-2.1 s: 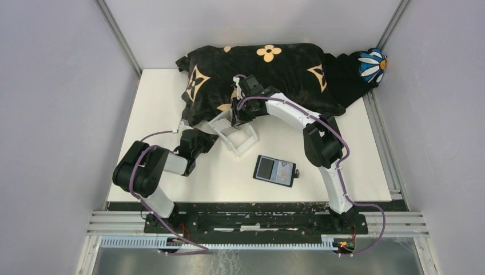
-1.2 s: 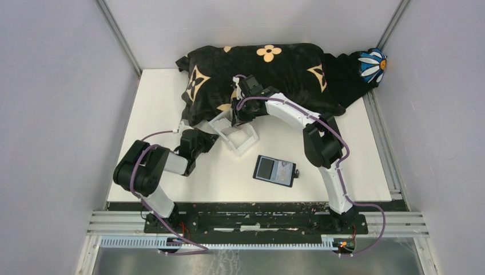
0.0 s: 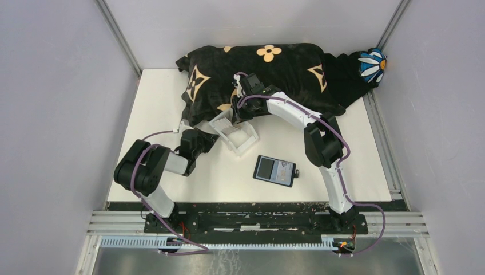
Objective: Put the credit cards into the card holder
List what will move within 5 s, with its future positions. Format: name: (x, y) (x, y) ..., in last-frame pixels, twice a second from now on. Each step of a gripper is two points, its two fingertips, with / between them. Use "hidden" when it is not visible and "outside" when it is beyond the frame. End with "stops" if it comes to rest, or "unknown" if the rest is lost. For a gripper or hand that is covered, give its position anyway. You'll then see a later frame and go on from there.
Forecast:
robot's right gripper: (233, 122)/(237, 122) (232, 121)/(235, 120) (228, 121)/(233, 120) (224, 122)/(232, 121) (226, 120)/(228, 120) (223, 120)/(229, 120) (223, 124)/(233, 123) (225, 120)/(227, 120) (228, 121)/(228, 121) (229, 126)/(234, 125) (231, 127)/(236, 126)

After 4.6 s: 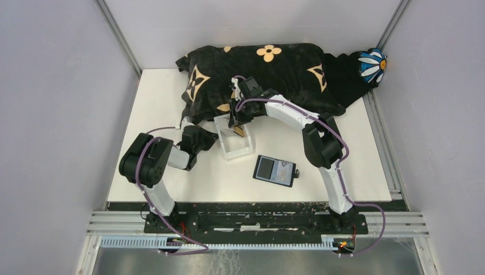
robot's right gripper: (230, 126)/(235, 125) (232, 128)/(238, 127) (235, 130)/(241, 129) (236, 129)/(242, 128) (236, 129)/(242, 128) (236, 129)/(242, 128) (237, 130)/(244, 128) (238, 130)/(244, 128) (239, 129)/(245, 128) (242, 127)/(247, 126) (246, 126)/(250, 125)

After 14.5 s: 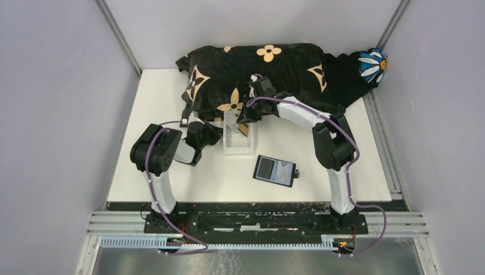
orange credit card: (242, 129) (244, 129) (246, 129) (247, 127) (247, 126) (250, 130) (252, 145) (255, 156) (255, 160) stops
robot's left gripper: (226, 130)/(226, 130) (227, 130)/(227, 130) (228, 131)/(228, 131) (228, 132)/(228, 132) (218, 133)/(222, 129) (216, 127)/(221, 122) (233, 129)/(239, 127) (244, 134)/(247, 136) (252, 149)/(253, 152) (254, 155)/(254, 156) (256, 156)/(256, 156)
robot's right gripper: (237, 122)/(239, 122) (238, 121)/(238, 121) (241, 123)/(241, 123) (245, 120)/(245, 120) (249, 120)/(249, 120) (256, 127)/(256, 127) (260, 145)/(260, 145) (263, 154)/(263, 154) (263, 157)/(263, 157) (264, 157)/(264, 157) (267, 155)/(267, 155)

